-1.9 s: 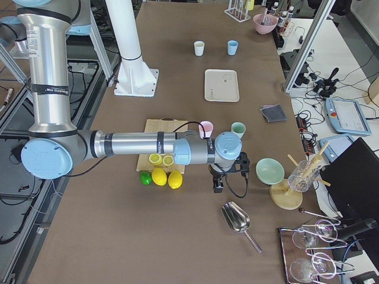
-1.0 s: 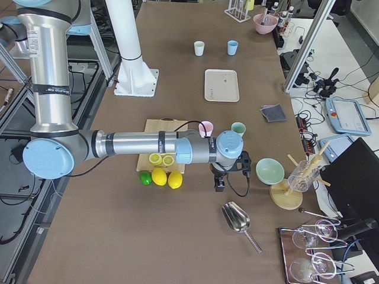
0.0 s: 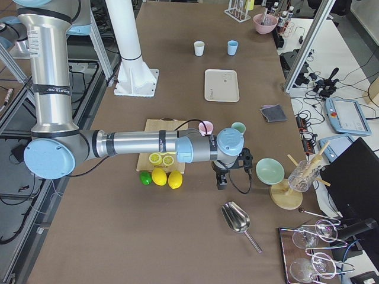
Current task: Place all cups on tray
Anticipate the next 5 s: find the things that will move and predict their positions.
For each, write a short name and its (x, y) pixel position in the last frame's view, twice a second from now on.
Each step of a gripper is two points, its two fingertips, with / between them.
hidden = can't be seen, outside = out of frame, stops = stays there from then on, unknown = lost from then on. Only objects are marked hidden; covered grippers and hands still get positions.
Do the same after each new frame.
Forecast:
pink cup: (205, 130) (205, 130) (205, 130) hidden hidden hidden hidden (206, 129) (212, 121) (219, 107) (223, 92)
robot's left gripper: outside outside outside outside outside outside outside outside/(209, 1) (212, 8)/(211, 12) (208, 24)/(208, 28) (205, 34)/(204, 38)
robot's right gripper: (217, 164)/(220, 184) (216, 167)/(219, 187) (215, 174)/(220, 193) (210, 173)/(216, 192) (212, 142)/(215, 160) (209, 122)/(210, 137) (206, 128)/(207, 141) (206, 133)/(206, 137) (210, 126)/(210, 127) (224, 106)/(224, 107) (223, 93)/(223, 94)

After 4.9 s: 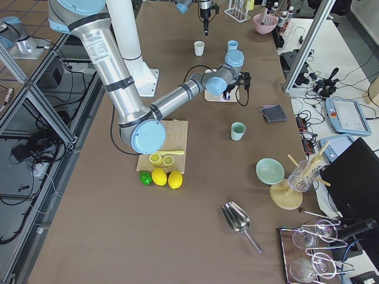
green cup: (238, 131) (238, 131) (238, 131) (238, 131) (238, 131) (238, 131) (238, 131) (238, 131) (237, 123) (235, 108) (233, 93)
white cup: (199, 49) (199, 49) (203, 51) (208, 54) (213, 58) (218, 64) (221, 68) stops
robot's left gripper: (206, 33)/(205, 37) (202, 38)/(201, 42) (200, 43)/(199, 45) (202, 48)/(202, 48) (213, 54)/(213, 54) (219, 61)/(219, 61) (222, 64)/(222, 66) (223, 61)/(224, 67) (232, 48)/(233, 54) (239, 30)/(238, 36) (235, 34)/(234, 40)
robot's right gripper: (224, 94)/(224, 95) (222, 90)/(222, 90) (220, 91)/(220, 91) (218, 90)/(218, 93) (227, 82)/(227, 92) (242, 96)/(243, 110) (247, 119)/(249, 133) (239, 128)/(241, 142) (236, 131)/(237, 139) (239, 118)/(239, 118) (235, 96)/(235, 97)

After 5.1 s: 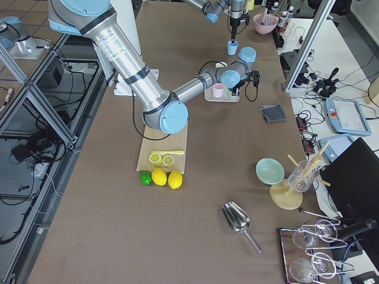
blue cup: (232, 48) (232, 52) (233, 57) (233, 61) (232, 66) (232, 71) stops
robot's left gripper: (234, 35)/(233, 41) (231, 41)/(230, 45) (237, 42)/(237, 42) (233, 54)/(233, 54) (230, 61)/(230, 62) (232, 56)/(233, 61) (232, 27)/(231, 33) outside outside stops
robot's right gripper: (234, 95)/(234, 96) (230, 91)/(230, 91) (229, 88)/(229, 93) (239, 88)/(238, 101) (243, 110)/(244, 125) (241, 114)/(243, 129) (242, 128)/(244, 145) (240, 150)/(244, 169) (239, 156)/(244, 175) (234, 162)/(238, 181) (230, 162)/(235, 181)

